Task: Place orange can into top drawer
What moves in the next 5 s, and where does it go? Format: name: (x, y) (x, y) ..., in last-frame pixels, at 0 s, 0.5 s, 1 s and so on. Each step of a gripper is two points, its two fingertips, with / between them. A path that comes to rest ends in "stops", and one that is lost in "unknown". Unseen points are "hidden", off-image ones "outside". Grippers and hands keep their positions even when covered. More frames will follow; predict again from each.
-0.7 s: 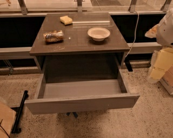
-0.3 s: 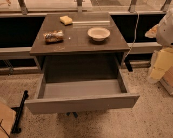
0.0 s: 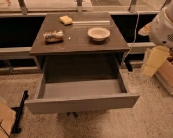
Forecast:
robot gripper: (145, 78)/(139, 33) (126, 66)/(123, 26) (117, 62)/(117, 24) (109, 59)/(111, 24) (92, 53)/(96, 20) (81, 47)/(86, 18) (76, 43)/(81, 16) (70, 44)/(76, 18) (62, 44)/(69, 19) (55, 42)/(61, 20) (51, 44)/(57, 22)

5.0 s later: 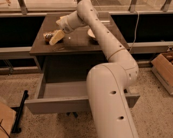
orange can: (54, 36) (51, 37) (53, 35) (57, 29) (64, 18) (69, 19) (70, 32) (72, 42) (76, 55) (79, 69) (83, 80)
robot gripper: (51, 44)/(57, 22) (51, 42)/(53, 29) (52, 39)/(54, 30) (57, 33)/(58, 24) (64, 21)/(66, 12) (68, 23)/(71, 12) (69, 36)/(72, 25) (71, 46)/(74, 35) (74, 59)/(78, 49) (78, 73)/(81, 64) (83, 83)/(86, 75)

